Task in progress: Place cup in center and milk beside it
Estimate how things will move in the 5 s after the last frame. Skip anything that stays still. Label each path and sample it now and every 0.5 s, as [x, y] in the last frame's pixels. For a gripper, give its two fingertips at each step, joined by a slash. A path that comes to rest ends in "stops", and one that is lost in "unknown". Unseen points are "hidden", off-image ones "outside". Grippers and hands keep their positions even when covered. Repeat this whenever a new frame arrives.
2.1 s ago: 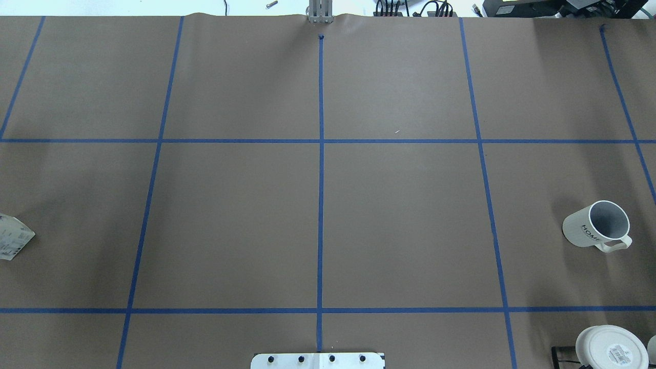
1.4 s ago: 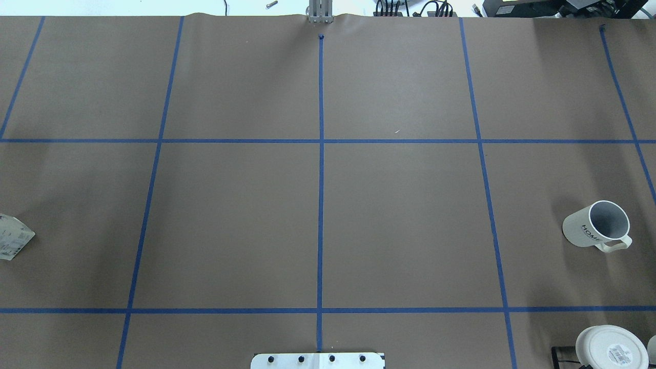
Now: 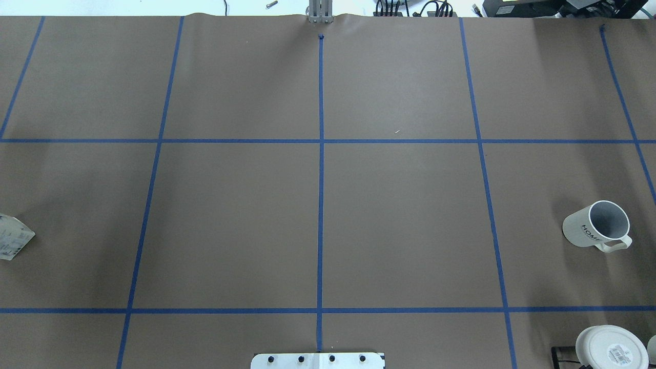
white mug: [597, 225] [597, 225] [597, 225] [597, 225] [597, 225] [595, 225] [589, 222] [578, 177] [500, 106] [396, 103] [355, 121]
robot's right gripper: outside outside [643, 166]/outside [629, 197]/outside [614, 212]/[650, 206] [619, 218]/[651, 214] [625, 215]/[628, 215] [616, 173]/[618, 172] [530, 98]/[532, 98] [422, 103]/[424, 103] [371, 131]/[373, 131]

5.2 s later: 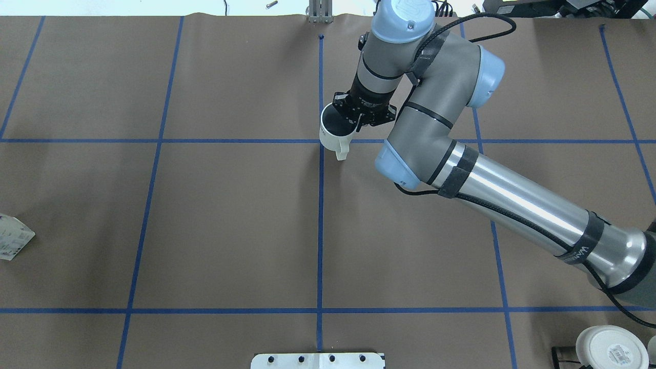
robot's right gripper: [359, 131]/[361, 132] [352, 129]/[355, 130] [337, 111]/[364, 117] [373, 89]/[412, 100] [404, 91]/[443, 101] [408, 93]/[447, 104] [408, 97]/[447, 107] stops

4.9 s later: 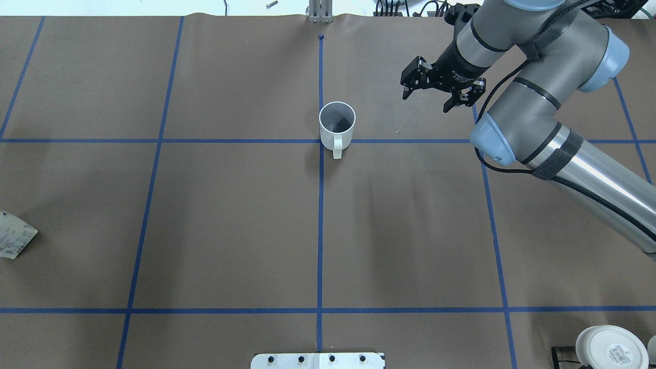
blue and white milk carton: [12, 234] [24, 198] [93, 146] [184, 117] [264, 111] [287, 112] [294, 114] [299, 116] stops
robot's left gripper: outside outside/[9, 205] [60, 127]/[79, 131] [188, 110]/[210, 110] [260, 100]/[282, 97] [281, 108]/[301, 105] [285, 110]/[305, 108] [277, 102]/[316, 96] [229, 97]/[271, 92] [110, 108]/[150, 112] [5, 118]/[44, 126]
robot's right gripper: [408, 99]/[446, 109] [408, 99]/[447, 109] [410, 101]/[449, 111] [415, 104]/[454, 114] [416, 105]/[455, 115] [416, 106]/[455, 116] [417, 105]/[455, 116] [429, 111]/[468, 118] [440, 101]/[479, 107] [498, 102]/[537, 107] [603, 93]/[649, 90]

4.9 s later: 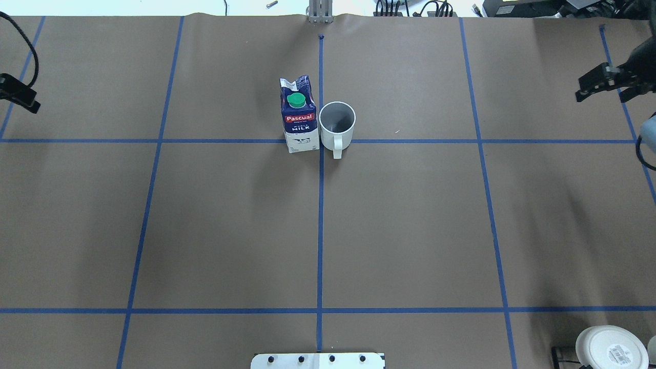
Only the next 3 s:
robot's left gripper: [16, 117]/[55, 126] outside outside outside stops
robot's right gripper: [587, 94]/[632, 92] outside outside outside outside stops

